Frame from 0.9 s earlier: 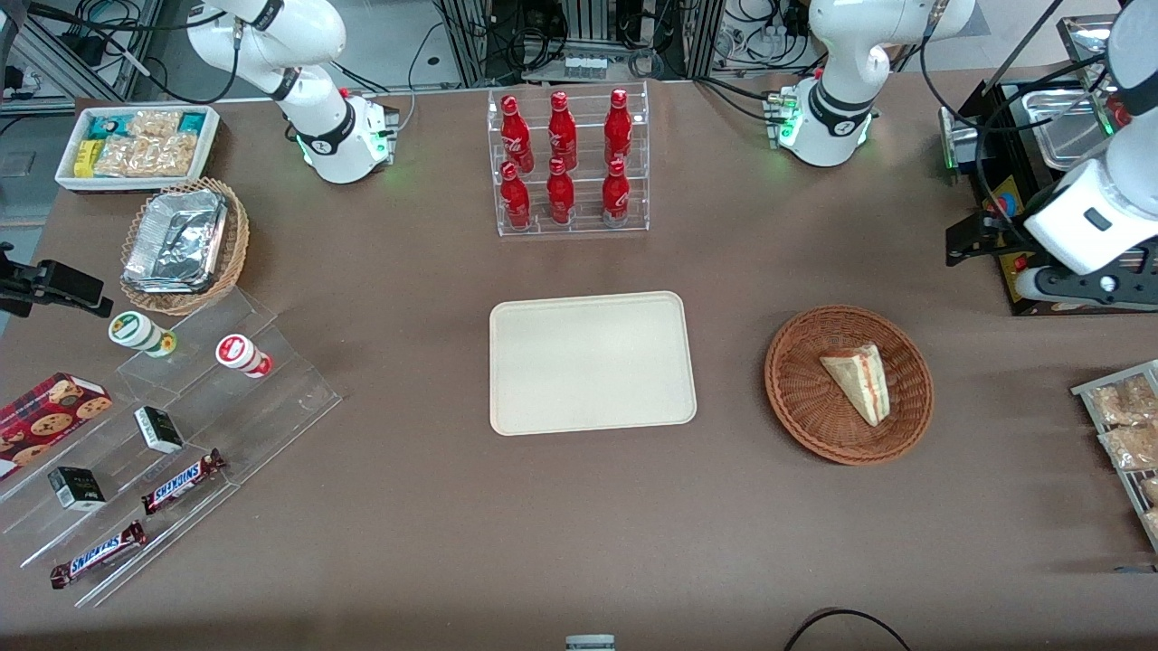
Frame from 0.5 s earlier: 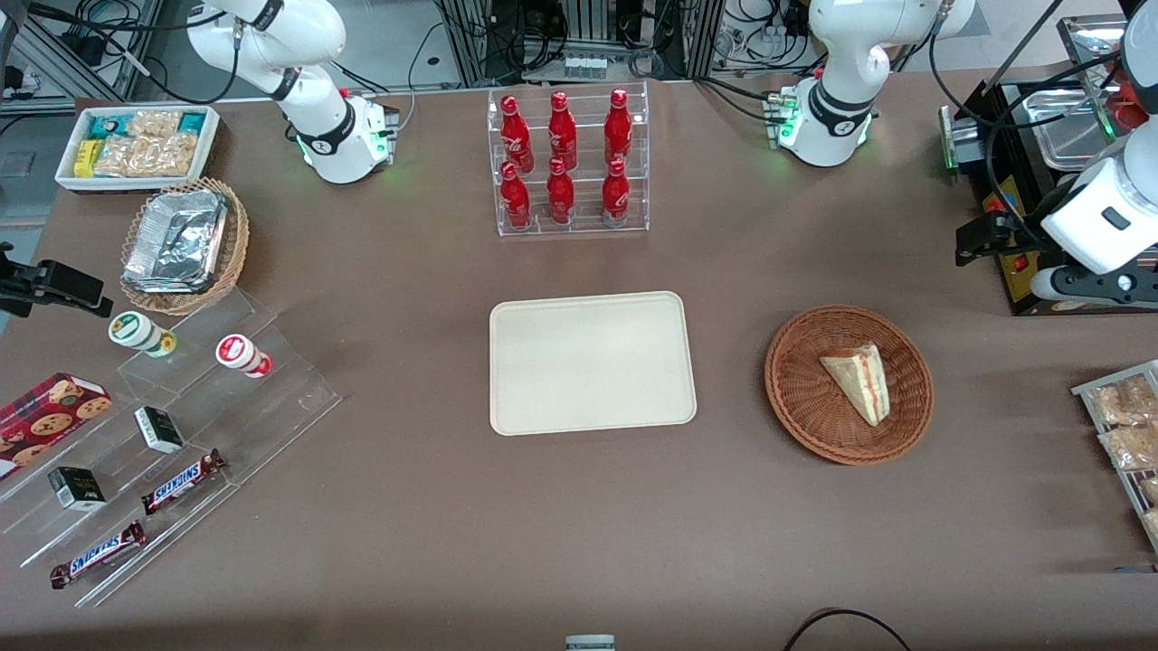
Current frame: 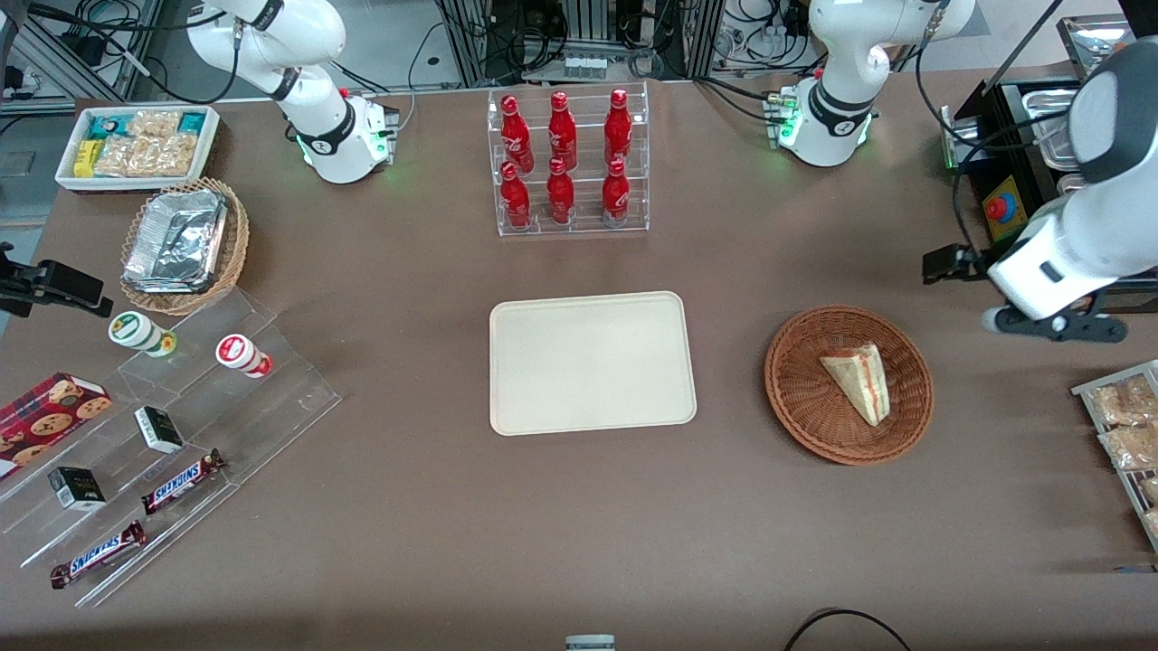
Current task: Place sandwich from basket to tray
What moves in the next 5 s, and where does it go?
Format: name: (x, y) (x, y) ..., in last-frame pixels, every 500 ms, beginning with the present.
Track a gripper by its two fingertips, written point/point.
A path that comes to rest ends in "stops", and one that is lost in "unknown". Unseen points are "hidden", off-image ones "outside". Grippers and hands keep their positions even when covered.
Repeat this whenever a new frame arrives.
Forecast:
triangular sandwich: (859, 382) (859, 382) (859, 382) (859, 382) (859, 382) (863, 382) (863, 386) (766, 402) (668, 395) (626, 382) (599, 369)
gripper: (929, 277)/(998, 283) (869, 323)/(928, 330) (852, 355)/(904, 348) (855, 378)/(892, 350) (844, 379)/(880, 352) (845, 374)/(864, 360) (864, 369)/(874, 364) (757, 384)/(767, 382) (663, 375)/(673, 375) (601, 355)/(611, 353) (594, 350)/(603, 348)

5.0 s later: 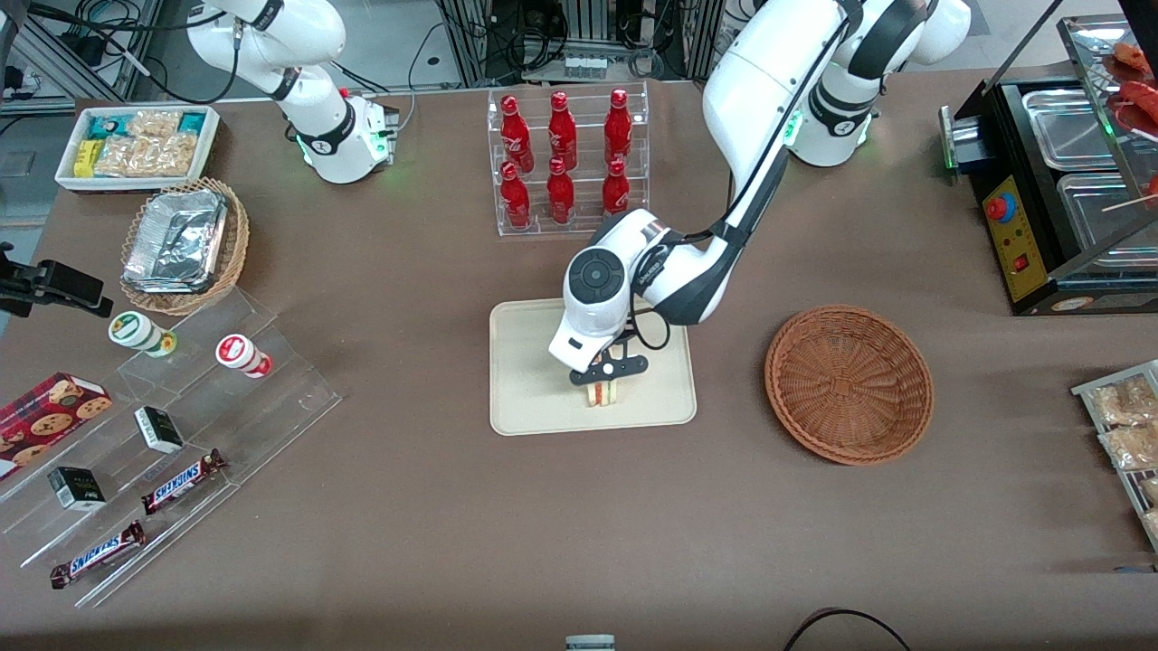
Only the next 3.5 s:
gripper: (594, 350)/(603, 348) (588, 343)/(599, 340) (571, 351)/(612, 340) (574, 345)/(627, 330) (631, 361)/(685, 343) (732, 378)/(791, 364) (824, 352)/(888, 349) (901, 307)/(968, 311)

